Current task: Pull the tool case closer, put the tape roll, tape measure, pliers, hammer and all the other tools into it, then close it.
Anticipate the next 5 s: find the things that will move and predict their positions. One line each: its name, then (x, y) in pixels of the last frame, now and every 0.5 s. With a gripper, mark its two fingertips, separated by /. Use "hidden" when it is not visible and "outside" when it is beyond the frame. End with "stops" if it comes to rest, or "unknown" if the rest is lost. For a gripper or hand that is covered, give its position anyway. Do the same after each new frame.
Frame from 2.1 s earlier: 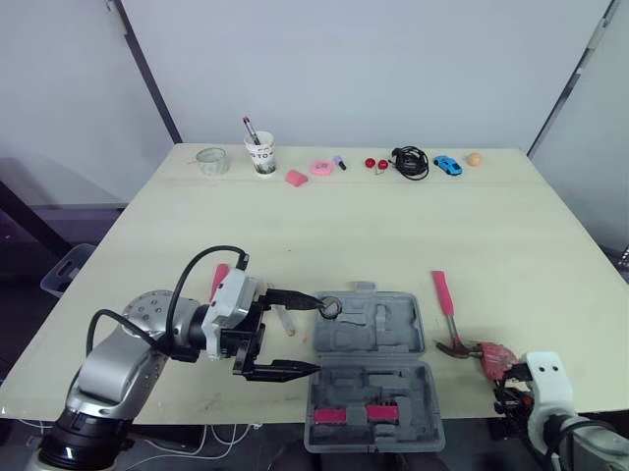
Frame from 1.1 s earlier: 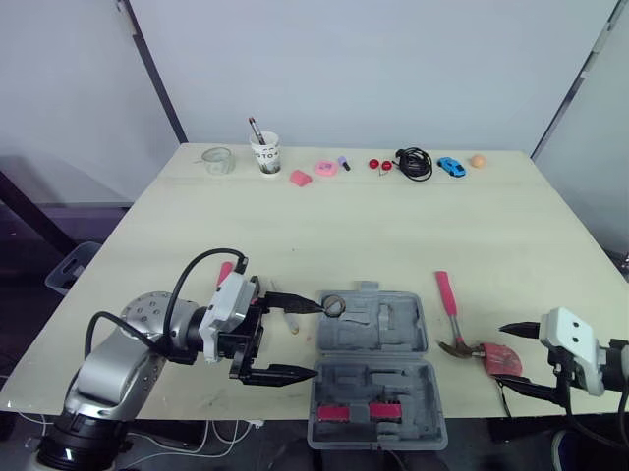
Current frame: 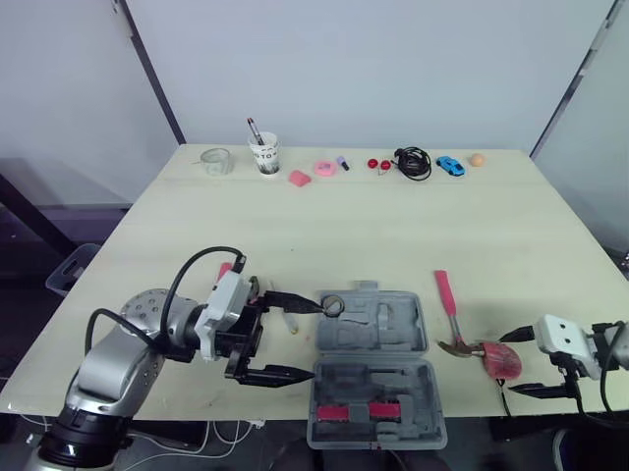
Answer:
pink tape measure: (502, 360) (502, 360) (501, 359) (501, 358) (501, 358) (501, 358) (507, 350) (495, 334) (448, 315) (409, 301) (405, 306)
left gripper: (325, 310)/(316, 375) (319, 315)/(311, 381) (314, 318)/(307, 385) (315, 318)/(306, 386) (316, 316)/(307, 384) (316, 315)/(307, 383) (317, 314)/(308, 382) (314, 310)/(308, 375) (304, 300)/(305, 358) (295, 292)/(302, 345) (291, 296)/(299, 349)
right gripper: (498, 339)/(508, 389) (495, 336)/(504, 382) (491, 336)/(498, 380) (493, 340)/(497, 382) (500, 341)/(497, 382) (497, 341)/(491, 377) (503, 334)/(498, 368) (492, 320)/(487, 352) (448, 305)/(443, 333) (413, 293)/(407, 318) (408, 298)/(404, 322)

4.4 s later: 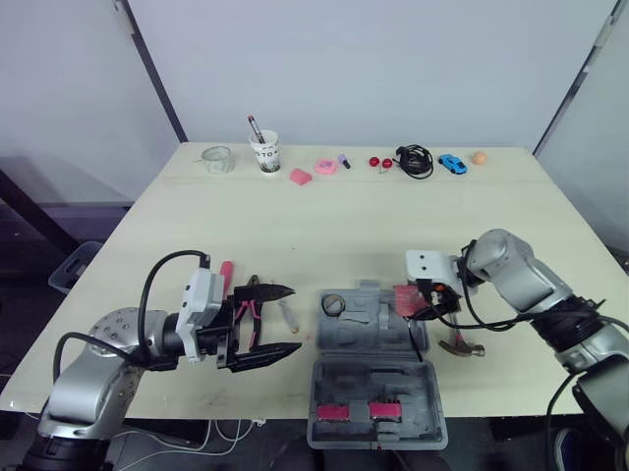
pink tape measure: (410, 300) (406, 305) (402, 309) stops
left gripper: (296, 291)/(303, 344) (292, 295)/(299, 348) (288, 298)/(296, 351) (289, 298)/(297, 351) (290, 297)/(298, 350) (291, 294)/(299, 347) (289, 294)/(298, 346) (286, 296)/(297, 345) (239, 310)/(261, 344) (191, 323)/(224, 342) (157, 351)/(195, 363)
right gripper: (414, 292)/(408, 317) (409, 297)/(404, 321) (404, 301)/(401, 325) (403, 293)/(398, 315) (401, 285)/(395, 306) (396, 286)/(389, 304) (399, 293)/(391, 311) (397, 296)/(390, 312) (457, 315)/(443, 329) (517, 334)/(496, 347) (564, 369)/(529, 387)

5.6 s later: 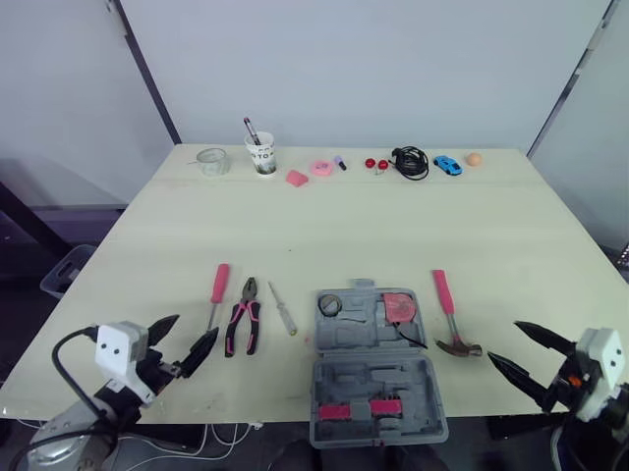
pink and black pliers: (245, 316) (246, 316) (247, 316) (247, 316) (247, 315) (245, 313) (241, 293) (279, 282) (346, 285) (367, 288) (370, 291)
left gripper: (180, 315)/(218, 328) (215, 318)/(245, 323) (236, 320)/(261, 320) (238, 319)/(259, 319) (240, 317)/(258, 317) (240, 314)/(255, 315) (242, 287)/(258, 295) (284, 272)/(297, 288) (352, 276)/(361, 296) (374, 282)/(382, 301) (377, 286)/(385, 308)
right gripper: (514, 322)/(486, 352) (463, 292)/(447, 334) (428, 273)/(419, 320) (416, 267)/(407, 314) (414, 271)/(405, 319) (413, 274)/(404, 323) (413, 277)/(403, 324) (409, 272)/(398, 316) (402, 261)/(390, 301) (388, 270)/(382, 313) (390, 286)/(387, 304)

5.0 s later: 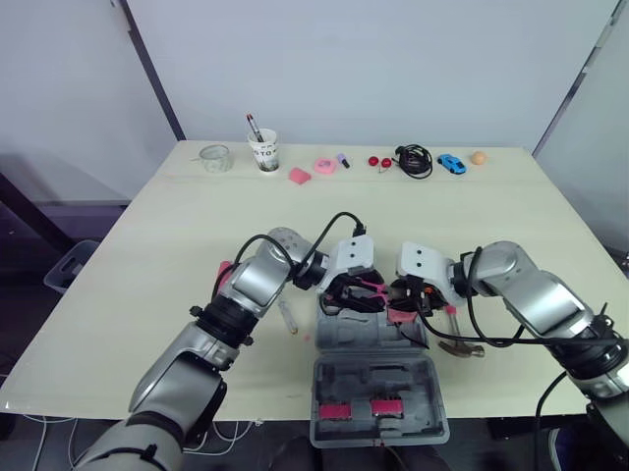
pink and black pliers: (370, 291) (406, 280) (442, 269) (478, 261) (485, 262) (396, 287) (364, 322) (358, 329) stops
left gripper: (377, 286)/(385, 308) (345, 284)/(352, 315) (313, 283)/(318, 322) (286, 286)/(289, 330) (270, 291)/(271, 337) (274, 290)/(274, 337) (280, 295)/(279, 341) (283, 295)/(281, 341) (285, 298)/(283, 345) stops
right gripper: (390, 286)/(387, 304) (424, 281)/(420, 297) (457, 277)/(453, 289) (490, 273)/(486, 284) (497, 273)/(493, 284) (415, 288)/(412, 301) (387, 317)/(385, 329) (377, 325)/(376, 338) (375, 326)/(374, 338) (366, 321)/(366, 330) (356, 315)/(356, 320)

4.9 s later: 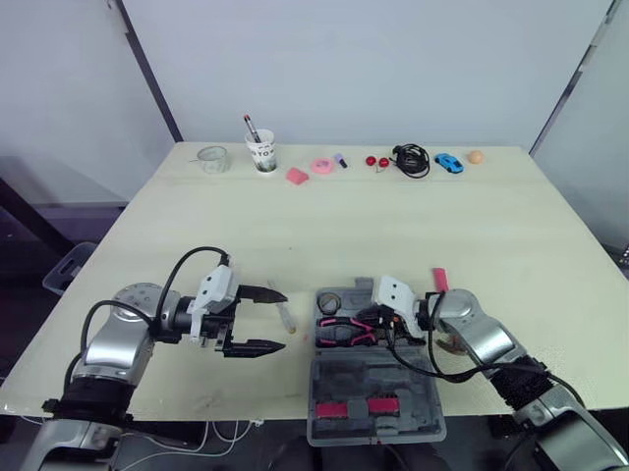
left gripper: (288, 299)/(286, 345) (287, 306)/(287, 352) (275, 304)/(282, 346) (249, 311)/(265, 347) (220, 329)/(242, 361) (192, 346)/(219, 374) (252, 326)/(267, 365) (283, 349)/(285, 362) (296, 358)/(297, 361) (302, 357)/(302, 360) (307, 354)/(307, 357)
right gripper: (356, 314)/(356, 320) (358, 317)/(358, 323) (380, 298)/(380, 303) (428, 306)/(421, 315) (484, 340)/(466, 358) (541, 375)/(511, 400) (471, 331)/(452, 366) (429, 340)/(429, 343) (429, 348)/(429, 351) (419, 350)/(419, 353) (419, 350)/(419, 353)

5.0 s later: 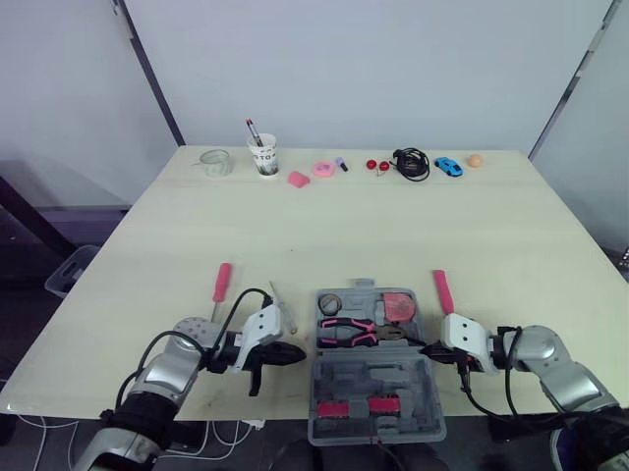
pink tape measure: (398, 306) (398, 306) (399, 305) (398, 298) (398, 292) (397, 288) (397, 283) (394, 281) stops
pink and black pliers: (360, 334) (360, 334) (361, 331) (361, 322) (360, 315) (360, 309) (360, 303) (357, 302) stops
grey tool case: (374, 364) (374, 364) (375, 363) (373, 353) (371, 345) (370, 338) (369, 332) stops
black tape roll: (329, 304) (329, 304) (331, 303) (332, 295) (332, 288) (333, 283) (333, 278) (330, 277) stops
left gripper: (307, 354)/(307, 357) (321, 352)/(321, 355) (323, 351)/(323, 354) (323, 340)/(323, 343) (323, 332)/(323, 335) (323, 325)/(323, 328) (323, 318)/(323, 321) stops
right gripper: (419, 350)/(419, 353) (418, 349)/(418, 352) (418, 349)/(418, 351) (415, 339)/(415, 342) (414, 332)/(414, 335) (413, 326)/(413, 329) (412, 321)/(412, 324) (410, 319)/(410, 322) stops

